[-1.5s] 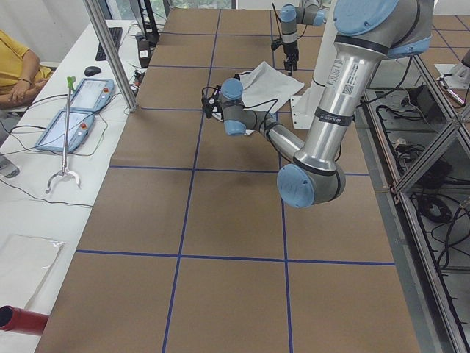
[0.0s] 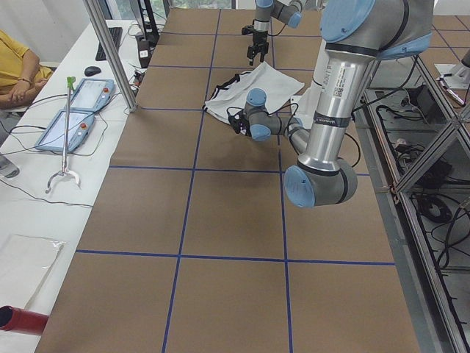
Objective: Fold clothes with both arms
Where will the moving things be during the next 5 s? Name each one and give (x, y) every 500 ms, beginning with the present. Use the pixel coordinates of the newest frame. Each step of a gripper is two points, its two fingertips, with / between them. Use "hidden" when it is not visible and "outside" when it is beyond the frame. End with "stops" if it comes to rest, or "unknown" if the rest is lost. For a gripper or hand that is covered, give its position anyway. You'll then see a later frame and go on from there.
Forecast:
light grey T-shirt with black trim: (255, 96) (247, 100) (239, 103) (231, 106) (219, 109) stops
robot's left gripper: (247, 135)/(243, 129) (242, 134)/(242, 134) (215, 132)/(215, 132) (182, 123)/(182, 123) (164, 121)/(163, 120) (165, 124)/(163, 112) (173, 130)/(171, 117) (175, 131)/(173, 118) stops
robot's right gripper: (251, 66)/(261, 63) (251, 66)/(261, 63) (251, 67)/(261, 63) (251, 67)/(261, 64) (250, 67)/(260, 65) (246, 72)/(255, 69) (247, 85)/(252, 78) (250, 94)/(249, 84) (251, 97)/(249, 86) (246, 91)/(242, 79) (239, 85)/(235, 73)

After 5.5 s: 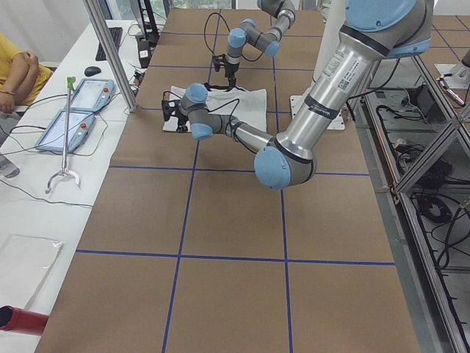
robot's right gripper: (230, 90)/(227, 78) (219, 98)/(217, 86) (211, 90)/(209, 79) (213, 85)/(212, 74) (225, 90)/(230, 81) (239, 96)/(249, 90) (249, 96)/(259, 90) (253, 97)/(263, 91) (255, 98)/(265, 92) stops

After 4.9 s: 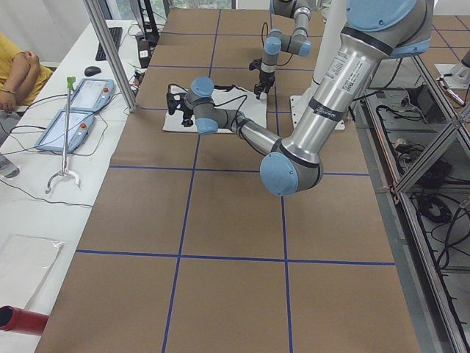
robot's left gripper: (183, 124)/(181, 110) (184, 123)/(182, 109) (185, 123)/(183, 109) (216, 117)/(211, 104) (250, 121)/(243, 110) (267, 129)/(260, 120) (273, 132)/(266, 124) (274, 132)/(268, 125) (273, 131)/(269, 125) stops
robot's right gripper: (258, 99)/(266, 94) (260, 99)/(264, 96) (262, 96)/(264, 95) (263, 93)/(265, 92) stops

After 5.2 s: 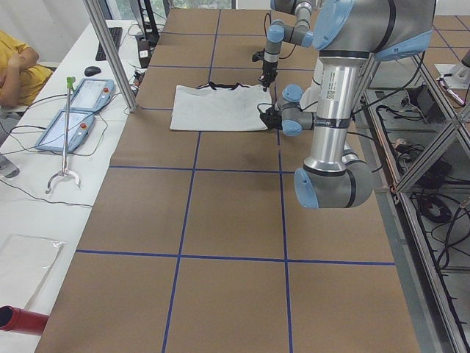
light grey T-shirt with black trim: (220, 107) (222, 108) (224, 108) (225, 109) (221, 109) (216, 109) (213, 109) (210, 109) stops
robot's left gripper: (270, 127)/(270, 126) (276, 118)/(276, 117) (285, 106)/(284, 105) (264, 103)/(263, 102) (240, 101)/(240, 101) (222, 105)/(222, 105) (205, 112)/(205, 112) (182, 126)/(180, 120) (179, 130)/(175, 119) (183, 136)/(183, 125) (191, 154)/(196, 142)
robot's right gripper: (265, 91)/(266, 91) (269, 90)/(271, 90) (274, 85)/(276, 84) (255, 78)/(257, 78) (232, 78)/(235, 78) (216, 82)/(218, 82) (205, 87)/(207, 88) (188, 85)/(194, 85) (178, 72)/(191, 70) (188, 61)/(197, 57) (206, 38)/(211, 33)

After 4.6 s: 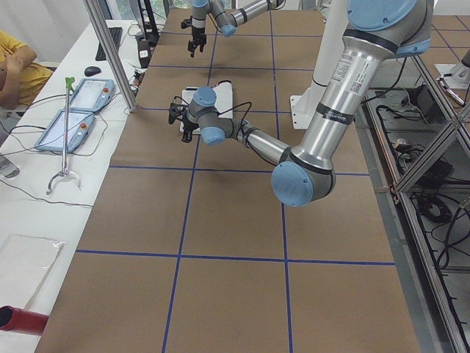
robot's left gripper: (184, 140)/(185, 129) (192, 162)/(198, 149) (182, 200)/(196, 183) (177, 224)/(192, 205) (183, 220)/(197, 199) (185, 227)/(198, 205) (185, 231)/(198, 209) (187, 231)/(200, 209) (186, 231)/(200, 209) (184, 228)/(198, 206) (183, 227)/(197, 205)
robot's right gripper: (192, 58)/(201, 53) (211, 32)/(214, 27) (223, 25)/(224, 20) (227, 18)/(226, 12) (229, 11)/(228, 5) stops

